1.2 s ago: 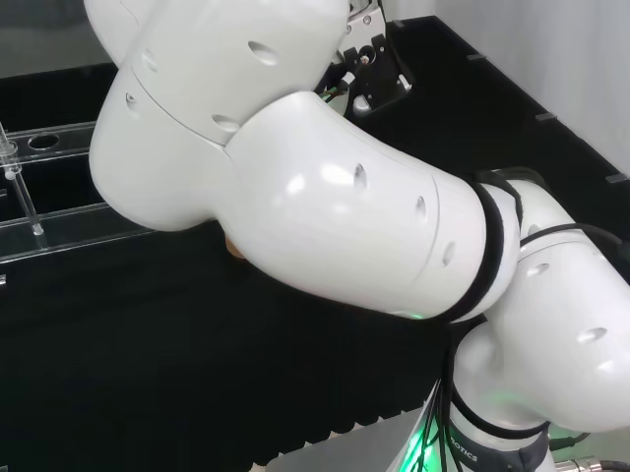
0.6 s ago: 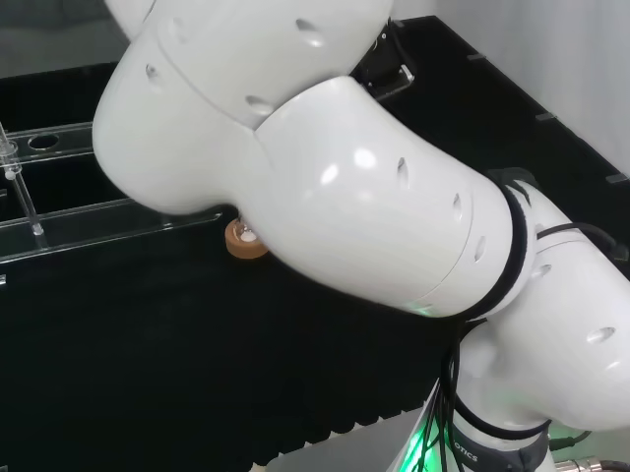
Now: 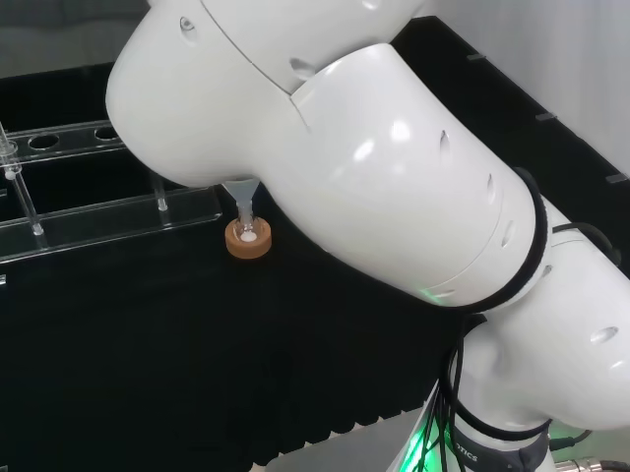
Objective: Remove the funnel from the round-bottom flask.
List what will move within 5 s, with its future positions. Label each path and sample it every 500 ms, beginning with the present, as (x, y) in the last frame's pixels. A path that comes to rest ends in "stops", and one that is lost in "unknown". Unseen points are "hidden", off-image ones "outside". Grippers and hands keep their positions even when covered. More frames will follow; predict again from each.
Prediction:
robot's hand: (271, 106) (234, 114) (221, 129) (222, 144) (220, 153) (213, 166) (215, 172) (220, 177) (219, 183) (226, 185) (238, 179)

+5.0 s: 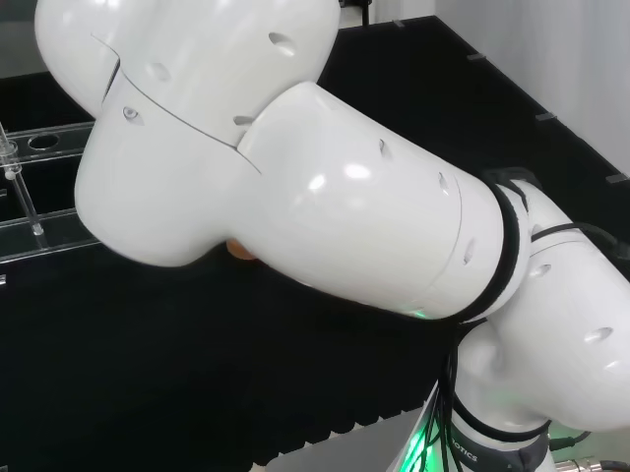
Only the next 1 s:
robot's hand: (238, 179) (232, 171) (240, 157)

